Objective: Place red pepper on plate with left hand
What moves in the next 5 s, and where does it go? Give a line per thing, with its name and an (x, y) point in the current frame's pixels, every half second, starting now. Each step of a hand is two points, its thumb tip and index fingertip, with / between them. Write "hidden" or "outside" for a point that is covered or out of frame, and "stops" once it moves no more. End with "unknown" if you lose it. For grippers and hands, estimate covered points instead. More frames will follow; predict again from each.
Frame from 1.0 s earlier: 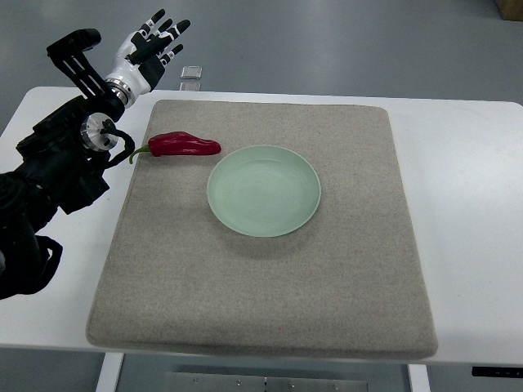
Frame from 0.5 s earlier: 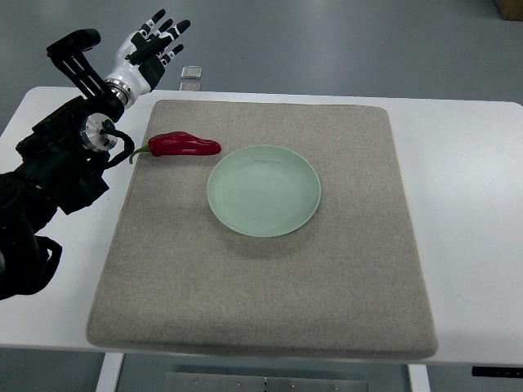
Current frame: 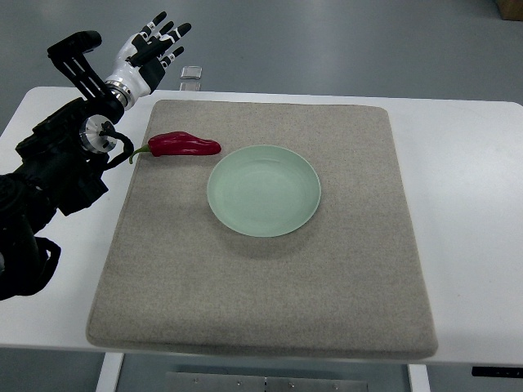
red chili pepper: (181, 145) (181, 145) (181, 145) (181, 145) (181, 145) (181, 145) (183, 143) (185, 141) (187, 139) (223, 147) (254, 162)
black and white robot hand: (190, 26)/(164, 14) (209, 45)/(188, 21) (229, 64)/(212, 29) (213, 119)/(223, 71) (194, 146)/(219, 101) (186, 157)/(216, 114) (186, 157)/(213, 121) (189, 152)/(209, 126) (192, 146)/(206, 131) (228, 154)/(243, 141) (258, 170)/(273, 156)

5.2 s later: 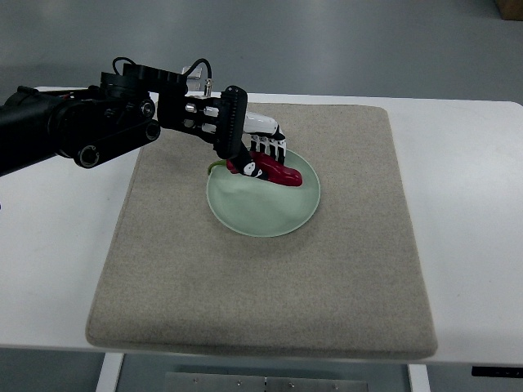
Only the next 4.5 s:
black and white robot hand: (266, 177)/(281, 163) (268, 187)/(293, 169) (266, 175)/(294, 154) (240, 125)/(259, 85) (212, 64)/(216, 19) (198, 9)/(179, 0) (190, 0)/(163, 0) (180, 1)/(153, 0) (174, 3)/(151, 0) (179, 11)/(155, 9)

